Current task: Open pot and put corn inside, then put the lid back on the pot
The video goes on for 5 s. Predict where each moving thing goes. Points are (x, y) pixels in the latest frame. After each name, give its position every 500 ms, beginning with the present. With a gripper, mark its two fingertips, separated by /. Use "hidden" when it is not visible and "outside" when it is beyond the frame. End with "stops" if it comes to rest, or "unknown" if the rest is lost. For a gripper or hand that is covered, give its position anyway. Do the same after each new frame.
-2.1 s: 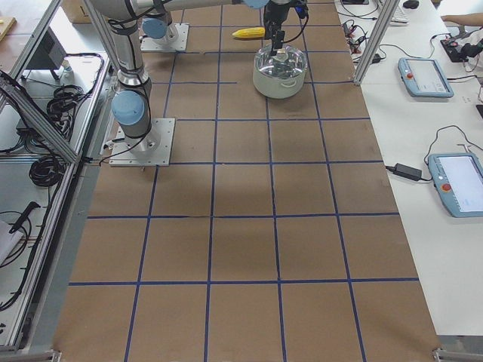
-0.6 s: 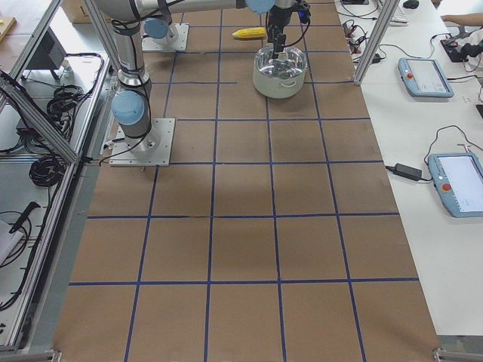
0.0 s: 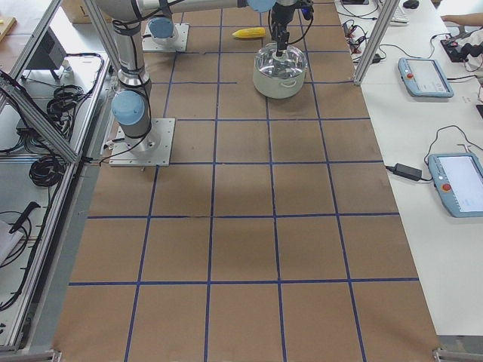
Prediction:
glass pot lid: (281, 60) (281, 60) (281, 60) (281, 60) (281, 60) (281, 60) (282, 60) (286, 59) (289, 59) (291, 77) (294, 94)
right gripper: (279, 56)/(278, 51) (283, 50)/(282, 45) (285, 50)/(284, 46) (287, 51)/(287, 47) (285, 53)/(285, 49) (283, 55)/(283, 51) (284, 56)/(283, 52) (288, 55)/(287, 51) (291, 54)/(291, 51) (294, 72)/(293, 68) (296, 88)/(295, 85)
left gripper: outside outside outside (261, 18)/(261, 14) (262, 24)/(262, 19) (262, 30)/(262, 25) (262, 34)/(262, 28) (260, 35)/(260, 30) (259, 35)/(259, 31) (261, 30)/(261, 25) (264, 26)/(264, 21)

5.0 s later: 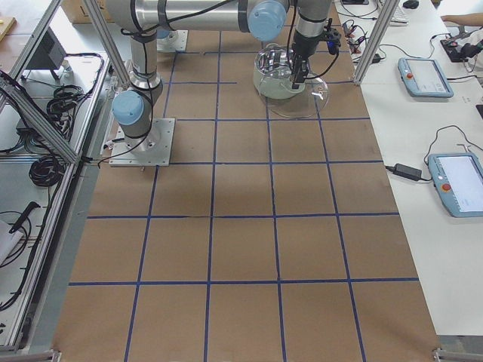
glass pot lid: (294, 94) (293, 95) (292, 95) (292, 96) (292, 96) (292, 92) (293, 85) (292, 78) (289, 70) (285, 63) (281, 56)
yellow corn cob: hidden hidden (270, 51) (271, 52) (274, 54) (276, 58) (278, 64) (280, 69) stops
right gripper: (296, 88)/(295, 84) (295, 90)/(294, 86) (294, 91)/(293, 87) (294, 92)/(293, 87) (294, 92)/(293, 87) (294, 87)/(293, 83) (295, 79)/(294, 75) (295, 72)/(294, 68) (291, 64)/(290, 61) (287, 57)/(286, 54) (283, 51)/(282, 48)
left gripper: (263, 25)/(263, 20) (271, 36)/(271, 31) (279, 47)/(279, 42) (284, 54)/(284, 49) (287, 56)/(287, 50) outside outside outside outside outside outside

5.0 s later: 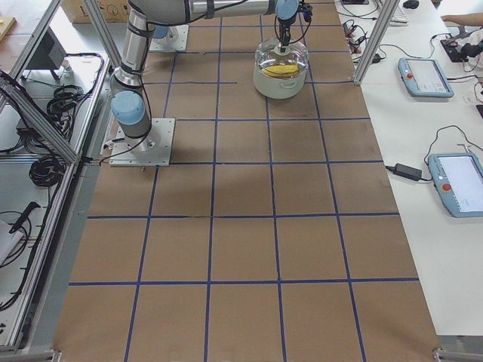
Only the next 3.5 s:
right gripper: (283, 51)/(282, 48) (283, 52)/(282, 49) (283, 54)/(282, 50) (283, 56)/(282, 52) (285, 56)/(285, 51) (287, 55)/(286, 51) (277, 60)/(276, 55) (268, 64)/(267, 59)

